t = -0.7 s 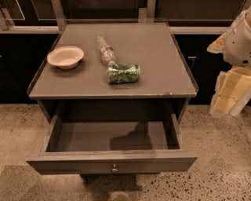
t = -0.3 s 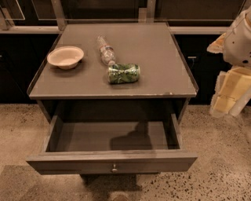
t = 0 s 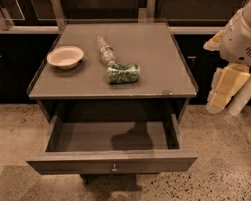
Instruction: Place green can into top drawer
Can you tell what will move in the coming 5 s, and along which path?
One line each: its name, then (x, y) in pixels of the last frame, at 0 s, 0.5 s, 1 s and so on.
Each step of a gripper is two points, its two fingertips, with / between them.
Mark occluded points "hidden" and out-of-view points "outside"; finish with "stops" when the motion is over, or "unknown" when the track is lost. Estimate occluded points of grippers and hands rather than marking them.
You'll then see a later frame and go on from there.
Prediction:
green can: (124, 74) (124, 74) (124, 74) (124, 74) (124, 74) (124, 74) (124, 74) (124, 74) (124, 75) (124, 71) (134, 70)
robot gripper with yellow fingers: (212, 111)/(204, 47) (180, 93)/(173, 42) (164, 88)/(157, 43) (156, 89)/(150, 47) (148, 90)/(142, 51) (135, 88)/(128, 54) (130, 85)/(124, 59) (127, 82)/(124, 64) (127, 80)/(124, 66) (127, 76)/(125, 62) (136, 77)/(136, 61)

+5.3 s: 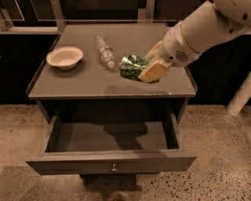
green can: (140, 69) (145, 95) (149, 121) (150, 122) (151, 126) (152, 129) (153, 132) (153, 135) (153, 136) (152, 140) (154, 147)
gray drawer with metal knob: (113, 141) (113, 141) (113, 141) (113, 141) (113, 141) (113, 141) (113, 141) (113, 141) (113, 141) (113, 142) (113, 147)
robot gripper with yellow fingers: (142, 78)/(144, 60) (147, 105)/(149, 86) (150, 129)/(154, 112) (150, 131)/(154, 114) (150, 135)/(155, 119) (151, 137)/(157, 122) (151, 139)/(158, 125) (152, 142)/(159, 129) (152, 143)/(159, 130) (149, 147)/(160, 129) (146, 154)/(165, 125)

